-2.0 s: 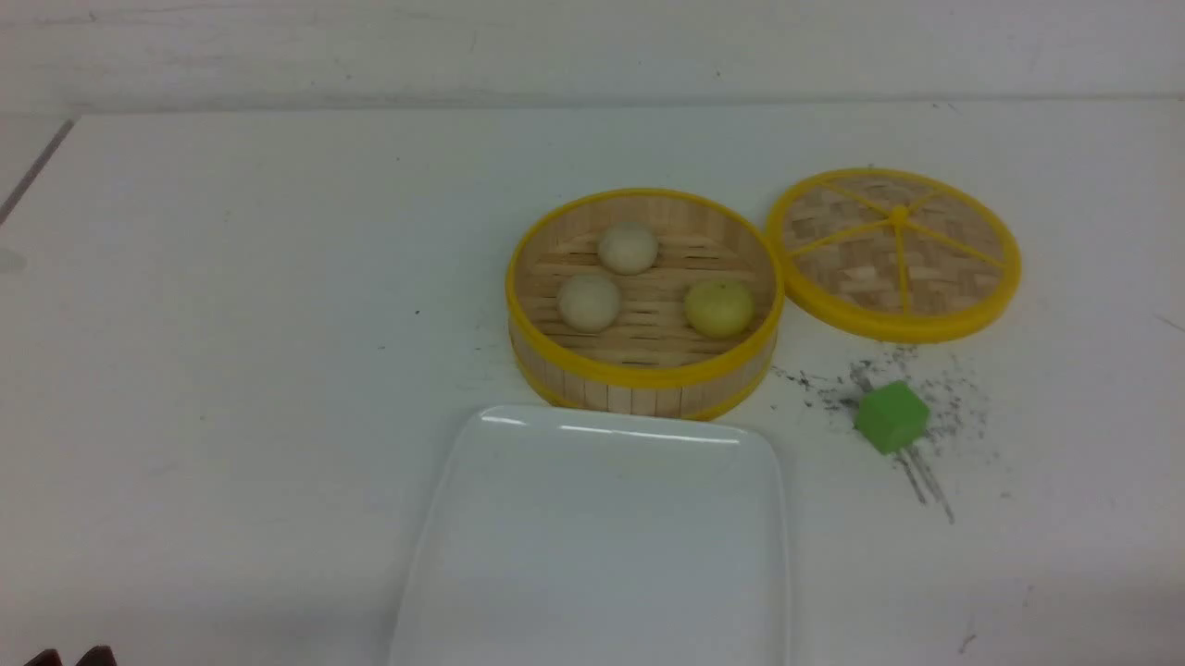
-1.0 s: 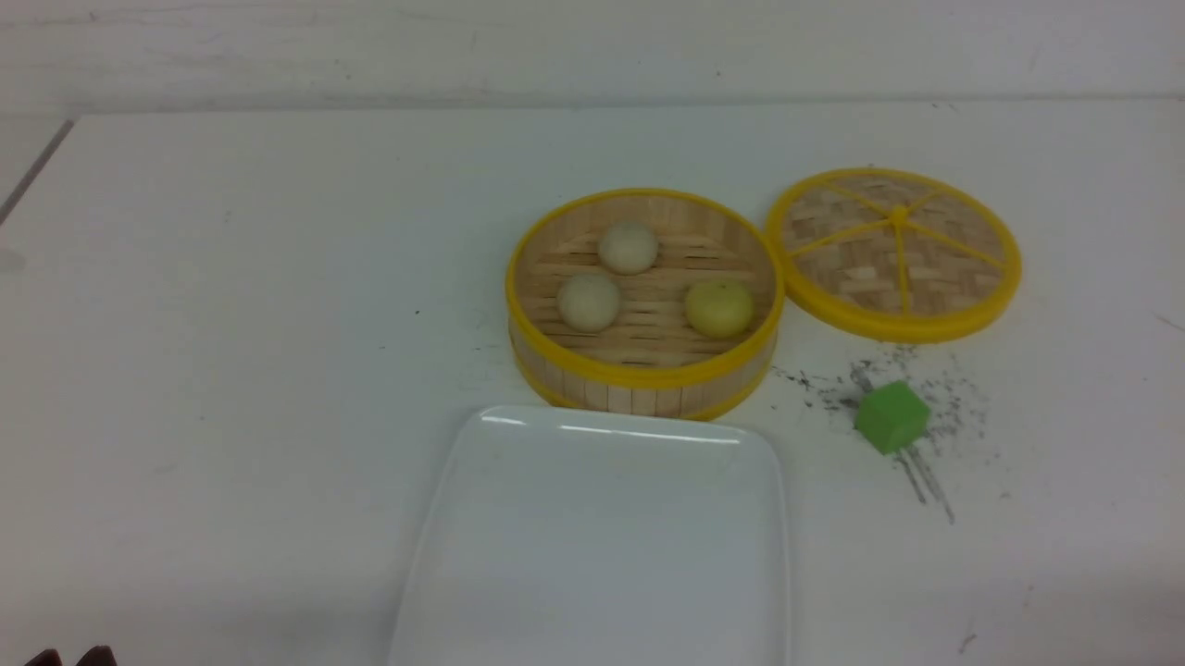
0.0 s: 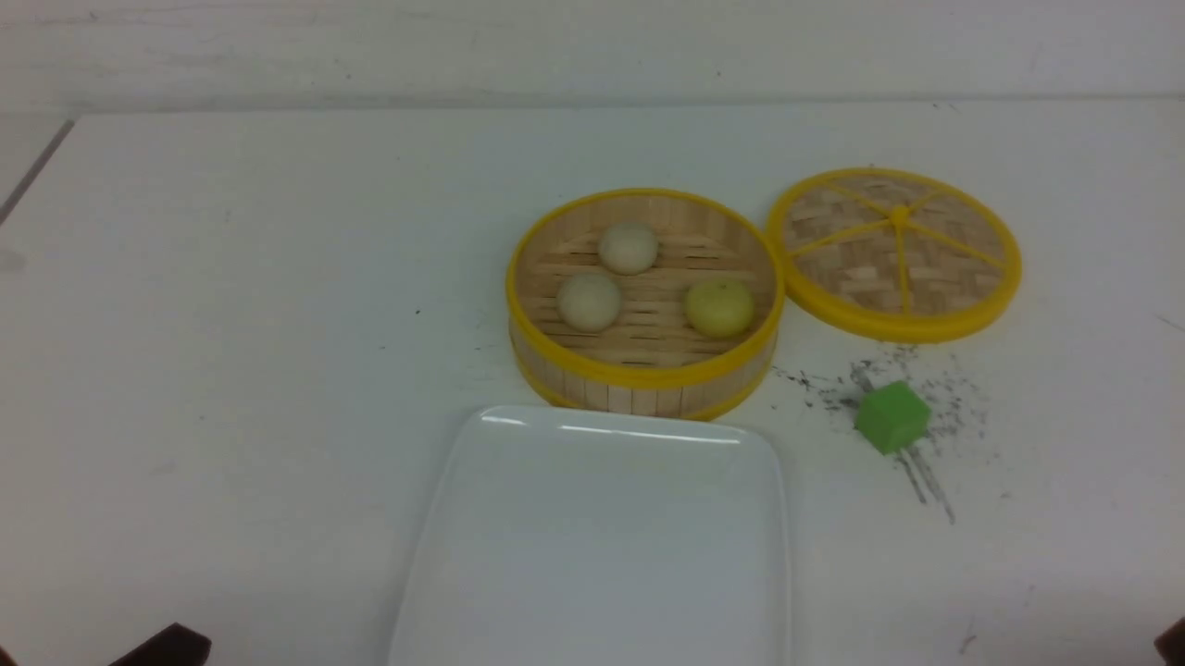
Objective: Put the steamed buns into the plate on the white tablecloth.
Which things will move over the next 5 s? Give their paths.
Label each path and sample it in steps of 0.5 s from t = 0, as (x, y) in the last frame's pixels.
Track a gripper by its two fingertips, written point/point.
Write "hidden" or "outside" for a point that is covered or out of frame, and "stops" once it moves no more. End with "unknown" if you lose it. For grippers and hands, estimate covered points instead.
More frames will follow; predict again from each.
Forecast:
yellow steamed bun: (720, 307) (720, 307) (720, 307) (720, 307) (720, 307) (726, 313) (728, 313) (748, 276) (793, 195) (792, 277) (663, 551)
robot's left gripper: outside/(181, 645) (150, 603)/(145, 573) outside outside outside outside outside outside outside outside outside
robot's right gripper: (1173, 642)/outside outside (1123, 471)/(1126, 470) (828, 375)/(836, 372) (709, 300)/(752, 281) (709, 316)/(743, 296) (721, 314)/(724, 313) (732, 297)/(736, 295) (817, 168)/(821, 166) (772, 330)/(776, 329) (653, 546)/(669, 533)

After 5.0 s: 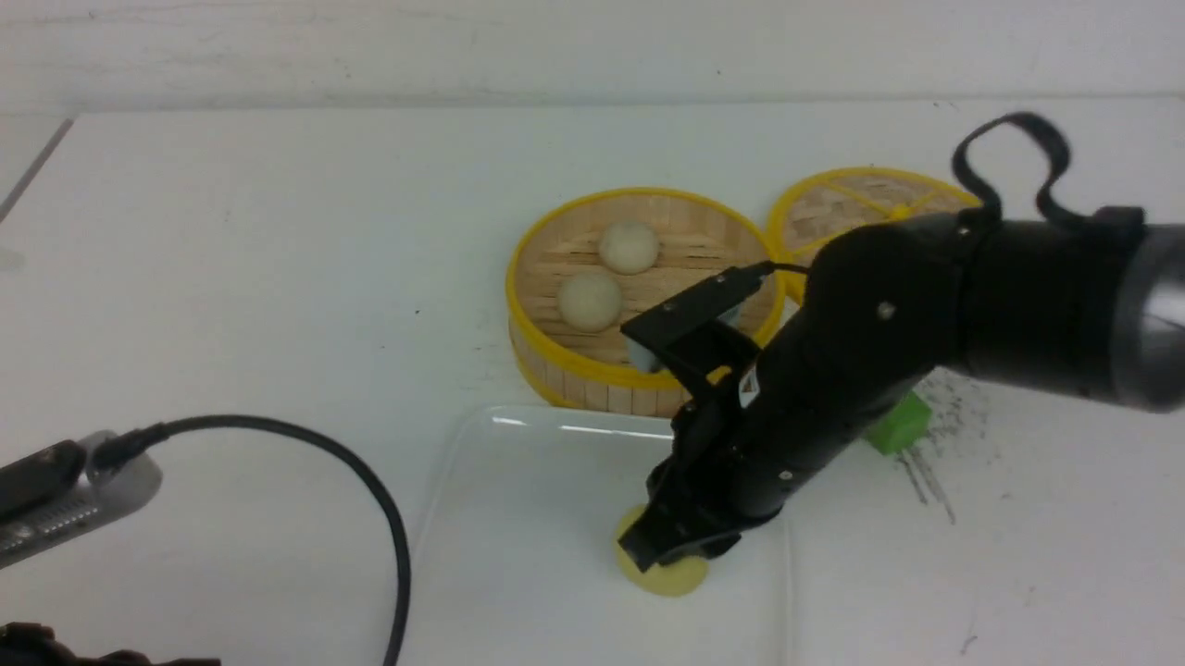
yellow steamed bun: (663, 551) (663, 575) stops
white steamed bun: (589, 300) (589, 300) (589, 300) (589, 300) (589, 300) (556, 261) (502, 196) (511, 441) (533, 526) stops
robot's left gripper: outside outside (218, 468)/(268, 450) (480, 326)/(524, 323) (566, 264)/(623, 269) (586, 304)/(610, 307) (511, 188)/(515, 189) (486, 482)/(493, 482) (528, 401)/(595, 402) (603, 217)/(666, 220) (595, 254)/(640, 257)
robot's right gripper: (653, 546)/(669, 533) (642, 524)/(700, 483) (985, 272)/(985, 271) outside (1175, 588)/(1176, 586) stops

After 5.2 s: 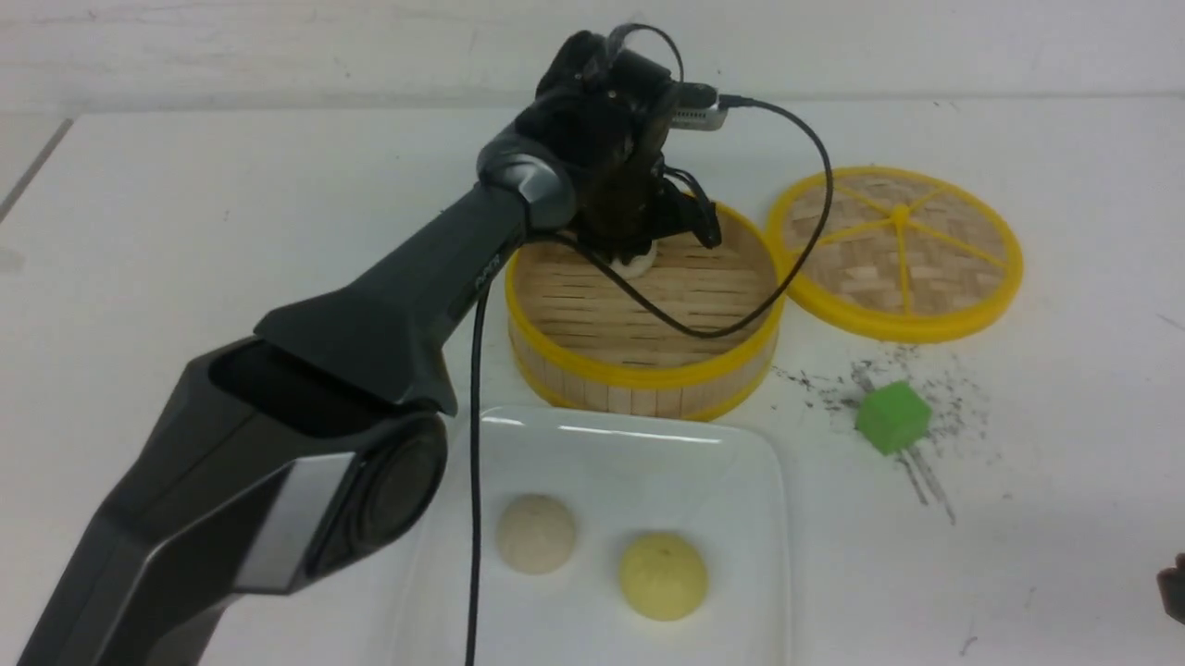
white steamed bun: (628, 250) (591, 22) (448, 453) (470, 605) (474, 621) (471, 623) (482, 596) stops
robot's left gripper: (615, 254)/(624, 255) (586, 8)/(591, 8) (438, 442)/(444, 443) (469, 594)/(476, 595) (460, 570)/(513, 574) (452, 528)/(518, 536) (466, 526)/(479, 528) (465, 508)/(465, 508) (445, 498)/(446, 499) (271, 336)/(272, 336) (112, 533)/(113, 533)
robot's right gripper: (1168, 593)/(1183, 580) (1166, 595)/(1183, 579) (1166, 596)/outside (1165, 596)/outside outside outside outside outside outside outside outside

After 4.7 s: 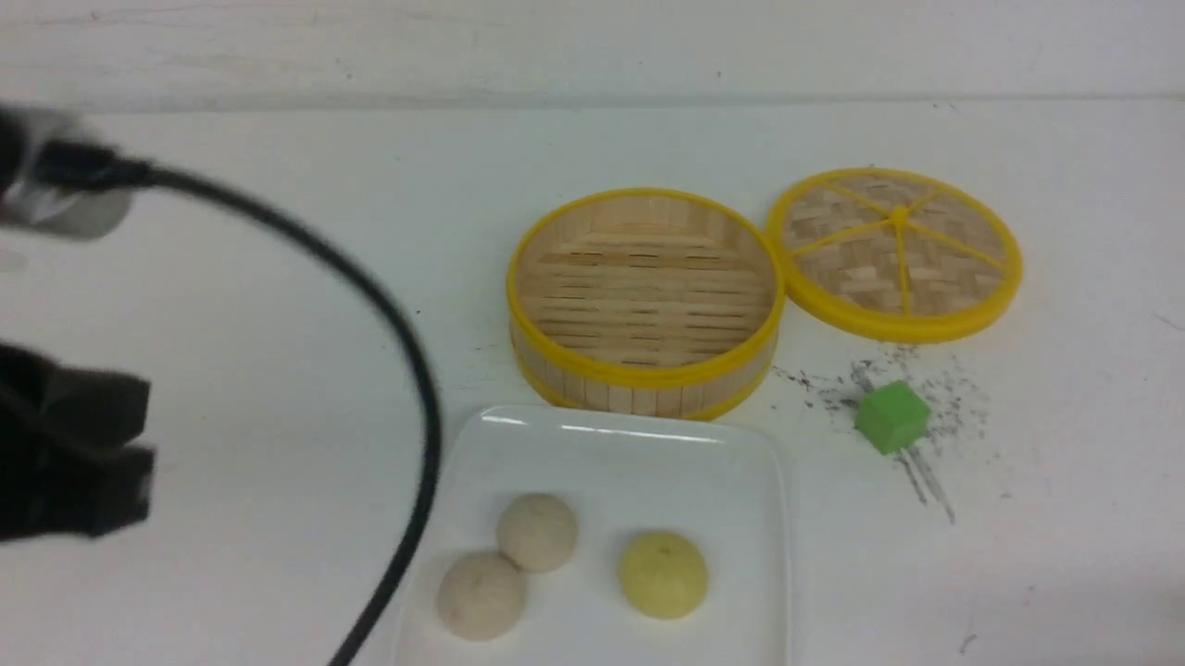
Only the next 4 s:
robot's left gripper: (131, 389)/(132, 389) (132, 525)/(135, 525) (120, 574)/(125, 574) (138, 615)/(146, 616) outside outside outside outside outside

